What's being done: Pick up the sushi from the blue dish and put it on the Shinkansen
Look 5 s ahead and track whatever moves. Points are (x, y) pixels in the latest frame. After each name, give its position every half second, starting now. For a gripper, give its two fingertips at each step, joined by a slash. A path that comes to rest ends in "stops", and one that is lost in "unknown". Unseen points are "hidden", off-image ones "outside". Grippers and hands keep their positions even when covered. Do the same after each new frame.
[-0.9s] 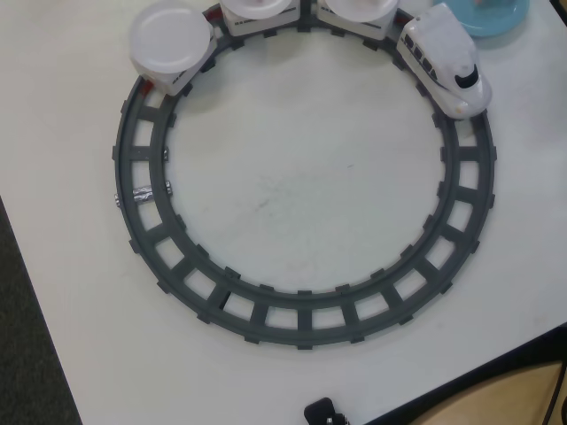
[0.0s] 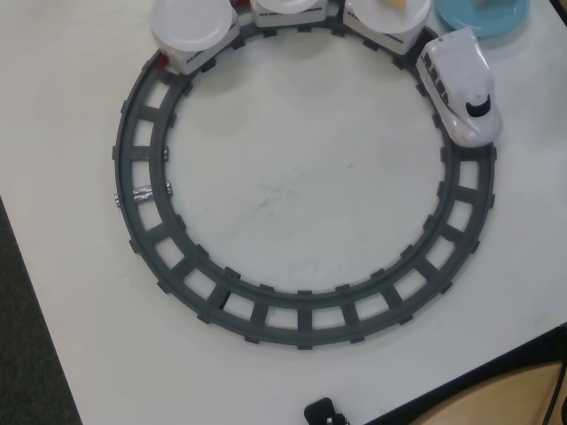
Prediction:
red and white sushi: (481, 1) (481, 1) (481, 1) (481, 1) (481, 1) (481, 1) hidden hidden (534, 9) (538, 29) (542, 50)
white toy Shinkansen train: (338, 37) (352, 43) (365, 48) (378, 57) (393, 67) (407, 76) (416, 85) (424, 95) (430, 106) (434, 116) (439, 126)
yellow sushi: (395, 2) (407, 7) (418, 11) (432, 22) (444, 33) (456, 45) (465, 60) (474, 75) (480, 92) (483, 109) (487, 125)
red tuna sushi: hidden hidden hidden hidden hidden (366, 0) (382, 1) (399, 4) (415, 8) (429, 16) (443, 24)

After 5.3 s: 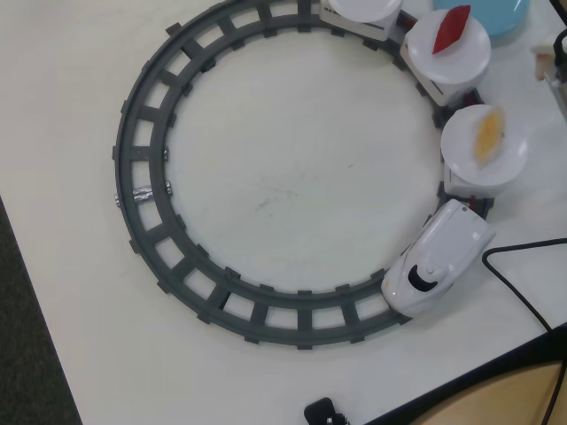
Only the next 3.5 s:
red and white sushi: (544, 62) (548, 55) hidden hidden hidden (439, 39) (454, 46) (462, 61)
white toy Shinkansen train: (441, 132) (442, 142) (443, 154) (441, 166) (438, 177) (435, 187) (430, 198) (423, 209)
yellow sushi: (489, 135) (488, 154) (486, 171) (482, 189) (476, 206) (469, 222) (459, 237) (447, 253)
red tuna sushi: (452, 28) (463, 43) (473, 58) (481, 74) (487, 91) (492, 107) (497, 126) (498, 145)
white robot gripper: (551, 71)/(545, 50) (539, 50)/(533, 29) (493, 28)/(483, 10) (451, 29)/(437, 13) (437, 35)/(422, 19) (454, 40)/(434, 19) (512, 21)/(496, 4) outside

